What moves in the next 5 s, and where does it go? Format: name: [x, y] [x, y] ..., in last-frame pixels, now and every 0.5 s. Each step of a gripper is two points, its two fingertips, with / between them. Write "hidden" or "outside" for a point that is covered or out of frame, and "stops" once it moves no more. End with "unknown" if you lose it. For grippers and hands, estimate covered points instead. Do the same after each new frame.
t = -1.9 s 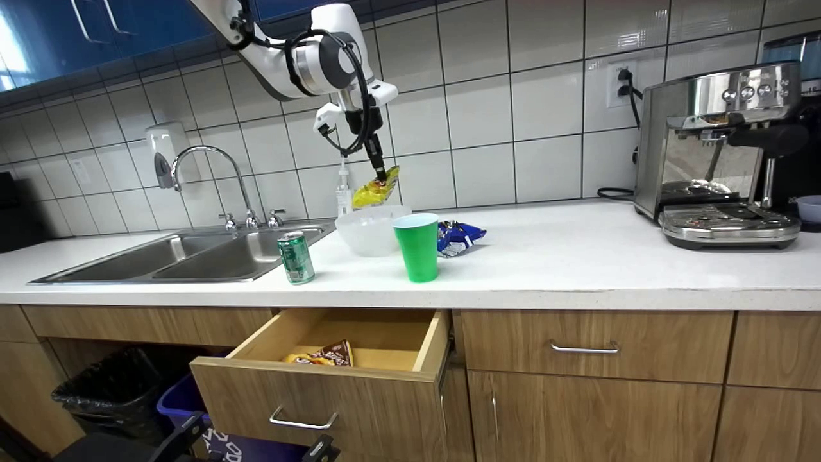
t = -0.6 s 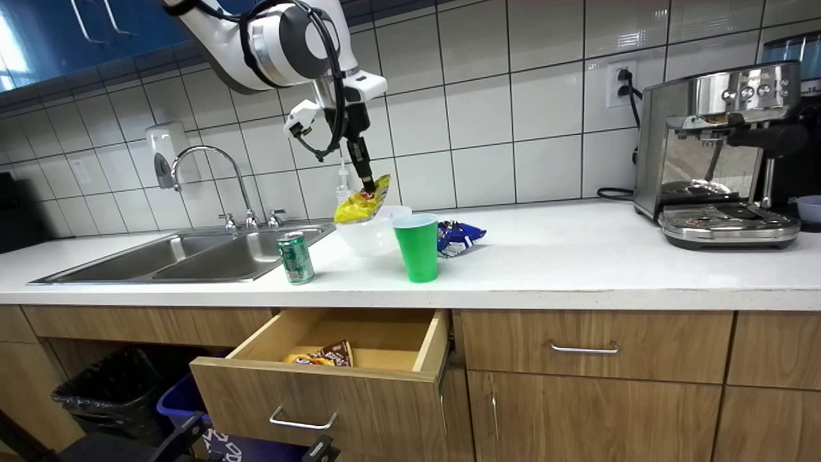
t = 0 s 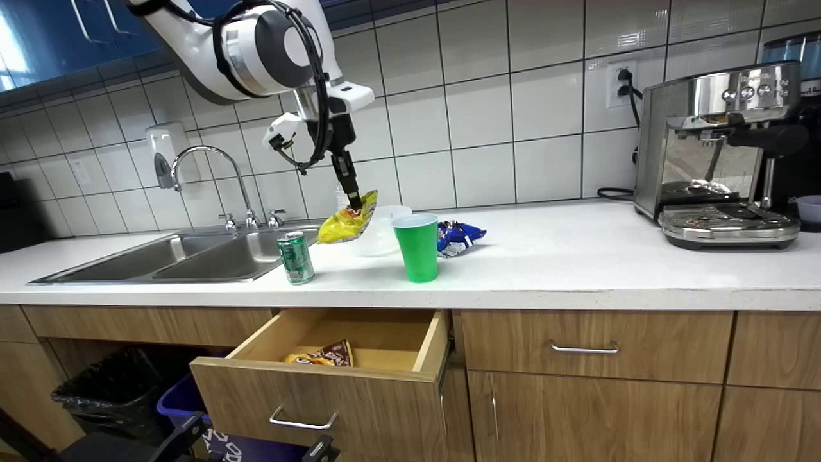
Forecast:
yellow snack bag: [349, 222] [343, 240] [340, 255] [337, 268] [333, 281] [331, 295] [328, 308] [332, 320] [341, 331] [347, 337] [347, 337]
gripper: [358, 207]/[358, 207] [351, 225]/[351, 224] [350, 239]/[350, 239] [349, 251]/[349, 250] [345, 264]/[345, 264] [339, 274]/[339, 274] [340, 287]/[340, 287] [343, 300]/[343, 300] [350, 314]/[350, 313] [357, 325]/[357, 325] [356, 327]/[356, 326]

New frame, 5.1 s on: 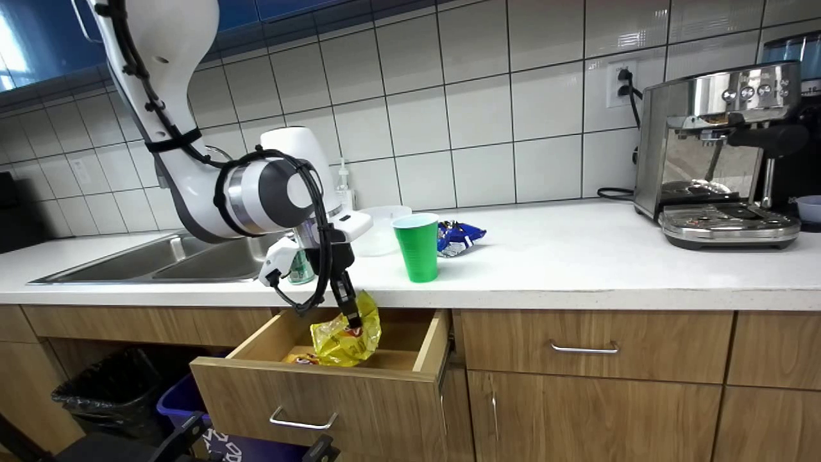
yellow snack bag: [346, 336] [356, 339] [358, 339] [361, 339] [377, 351] [386, 359] stops
gripper: [356, 326]/[356, 326] [361, 328]/[357, 315] [364, 336]/[356, 314] [371, 338]/[363, 316] [377, 339]/[369, 317] [377, 338]/[370, 316] [367, 326]/[360, 307] [361, 298]/[353, 281] [360, 267]/[352, 250] [361, 236]/[354, 217] [384, 197]/[379, 177]

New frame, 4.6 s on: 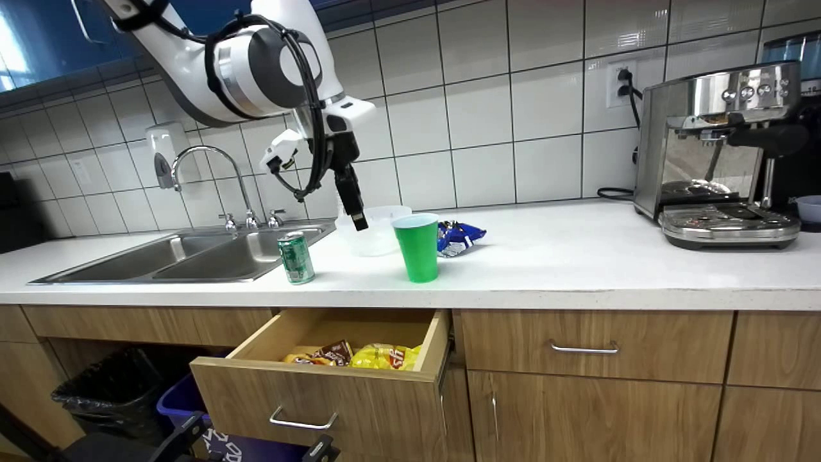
gripper: [365, 228]/[359, 209] [388, 191]/[384, 171] [400, 183]/[398, 162] [400, 183]/[398, 162] [400, 183]/[399, 163] [408, 176]/[411, 154] [425, 179]/[433, 157] [429, 196]/[442, 175] [433, 207]/[449, 188] [440, 217]/[457, 198] [444, 226]/[461, 208]

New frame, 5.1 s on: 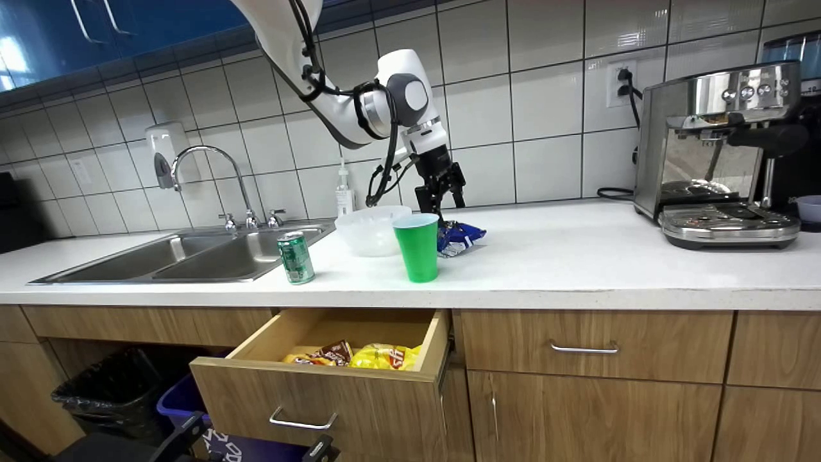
blue snack bag: [454, 237] [454, 237] [454, 237] [454, 237] [454, 238] [456, 239] [458, 237] [458, 230] [456, 207] [452, 183] [443, 169]
gripper: [444, 227]/[461, 209] [444, 229]/[461, 211] [445, 230]/[462, 212] [447, 229]/[463, 211] [448, 230]/[463, 212] [453, 229]/[462, 219] [458, 226]/[458, 226] [459, 222]/[459, 222] [459, 197]/[459, 196] [457, 171]/[457, 171] [449, 157]/[449, 156]

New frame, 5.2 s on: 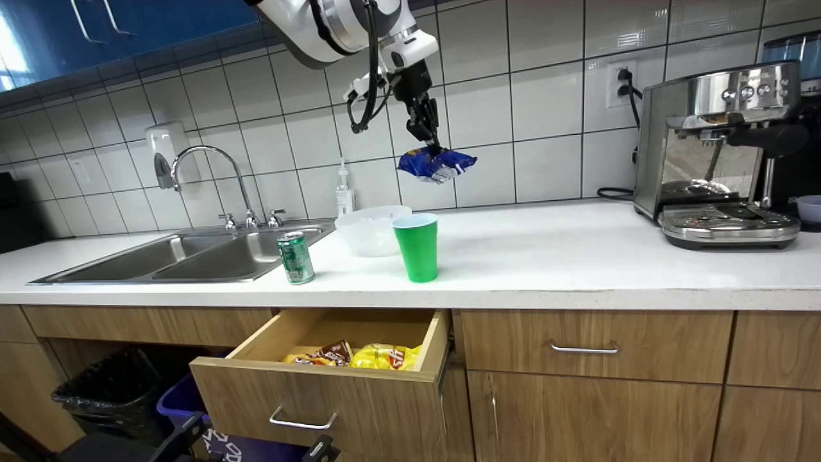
blue snack bag: [436, 164] [405, 170] [378, 184] [356, 202] [330, 224] [305, 248] [290, 266] [278, 282] [266, 298] [283, 312] [298, 326]
gripper: [438, 154]/[438, 154] [407, 157]/[407, 157] [378, 173]/[378, 173] [359, 186]/[359, 186] [333, 211]/[333, 211] [309, 235]/[308, 235] [294, 254]/[294, 254] [282, 274]/[282, 273] [269, 283]/[269, 283] [291, 294]/[291, 294] [300, 312]/[300, 312]

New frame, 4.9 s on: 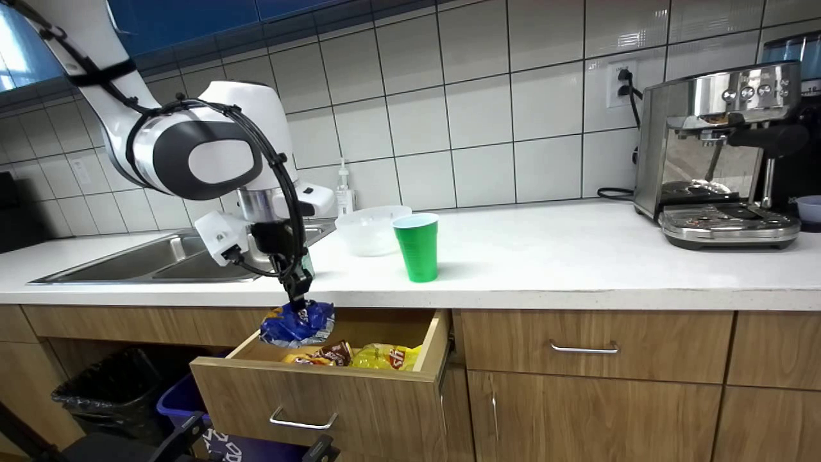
blue snack bag: [298, 325] [299, 331] [302, 334] [305, 335] [308, 337] [311, 343] [312, 350] stops
gripper: [299, 308]/[299, 308] [301, 315]/[300, 315] [304, 316]/[304, 316] [306, 320]/[306, 320] [308, 320]/[308, 320] [311, 326]/[307, 315] [313, 338]/[300, 315] [317, 334]/[300, 313] [316, 326]/[296, 306] stops

